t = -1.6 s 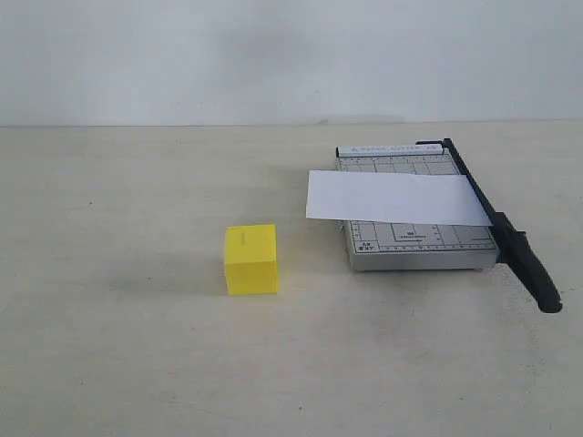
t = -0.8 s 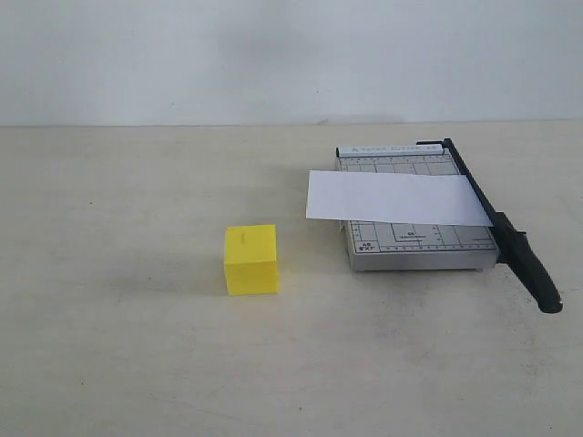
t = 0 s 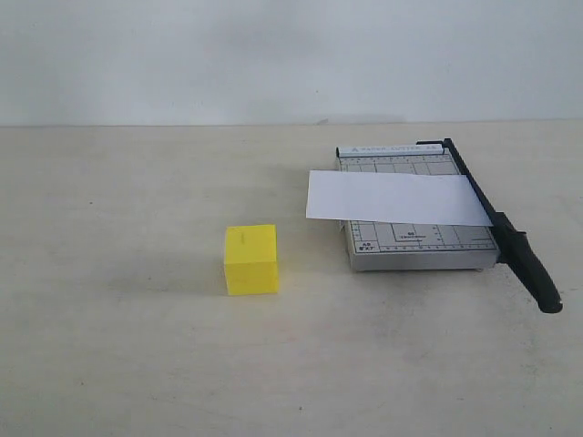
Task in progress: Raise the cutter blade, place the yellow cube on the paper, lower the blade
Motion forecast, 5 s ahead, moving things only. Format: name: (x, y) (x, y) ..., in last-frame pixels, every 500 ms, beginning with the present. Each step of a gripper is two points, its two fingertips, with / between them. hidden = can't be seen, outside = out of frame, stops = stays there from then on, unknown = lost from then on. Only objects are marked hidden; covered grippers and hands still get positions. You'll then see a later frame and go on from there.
black cutter blade arm: (507, 233) (507, 233) (507, 233) (507, 231) (512, 211) (515, 197) stops
robot's right gripper: outside (549, 183)/outside (529, 235)/outside (520, 271)/(570, 270) (551, 224)/(572, 223) (554, 208)/(576, 207) (536, 154)/outside outside outside outside outside

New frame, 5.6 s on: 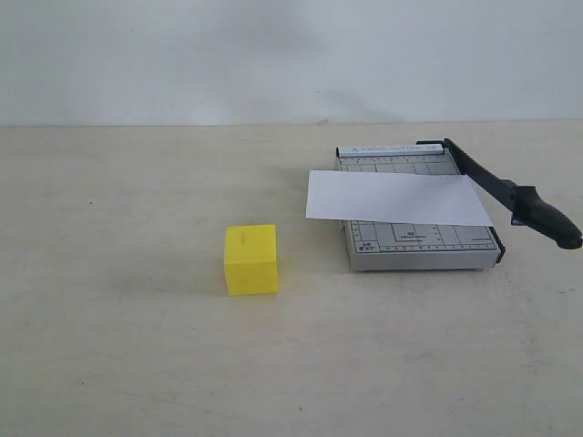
white paper strip: (394, 198) (394, 198) (394, 198) (394, 198) (394, 198) (394, 198) (394, 198) (395, 198) (400, 198) (407, 200) (408, 200)
robot's left gripper: outside (295, 189)/(298, 191) (371, 181)/(374, 183) (376, 212)/(378, 214) (373, 204)/(375, 206) (366, 206)/(368, 208) (373, 186)/(375, 188) (370, 192)/(372, 195) (378, 197)/(380, 199) (387, 197)/(390, 199) (390, 183)/(393, 185)

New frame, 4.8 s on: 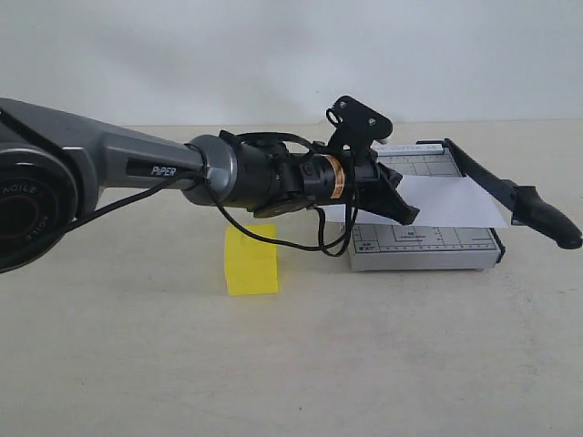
white paper strip: (408, 200) (408, 200) (408, 200) (423, 203) (443, 206) (440, 205) (432, 203) stops
robot's left gripper: (397, 182)/(400, 184) (345, 174)/(348, 176) (360, 181)/(362, 183) (403, 206)/(405, 208) (403, 205)/(406, 207) (386, 200)/(389, 202) (376, 189)/(389, 200) (389, 136)/(424, 161) (305, 150)/(350, 165) (211, 184)/(275, 189) (215, 227)/(292, 226)

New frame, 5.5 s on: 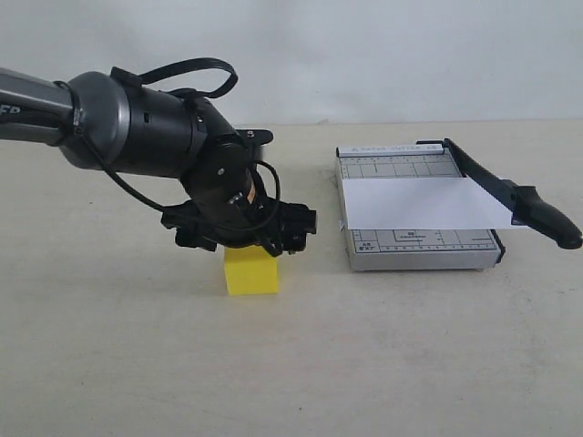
yellow cube: (251, 259) (250, 259) (248, 261) (253, 253) (262, 238) (271, 222) (327, 210) (382, 199) (404, 195) stops
robot's left gripper: (222, 246)/(295, 249) (232, 231)/(283, 237) (227, 234)/(282, 241) (221, 237)/(288, 245) (225, 247)/(284, 255) (259, 201)/(308, 213) (384, 149)/(439, 164) (394, 163)/(444, 181) (389, 157)/(437, 177) (389, 158)/(436, 177) (391, 172)/(438, 189)

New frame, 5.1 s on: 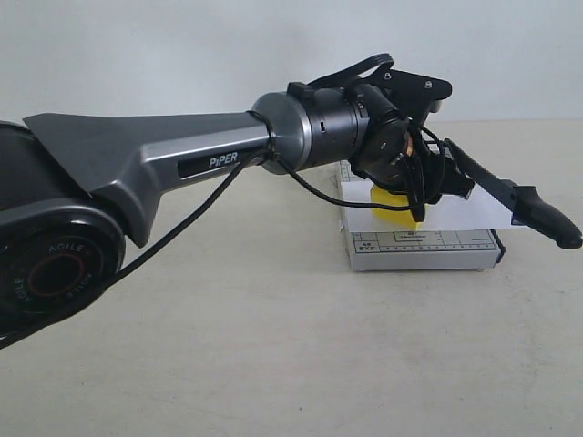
yellow cube: (401, 198) (409, 193) (416, 189) (423, 186) stops
robot's left gripper: (392, 171)/(439, 188) (406, 155)/(458, 172) (381, 78)/(440, 97) (306, 84)/(369, 102) (145, 217)/(193, 247) (45, 325)/(71, 364) (43, 352)/(73, 393) (39, 350)/(68, 393) outside outside outside

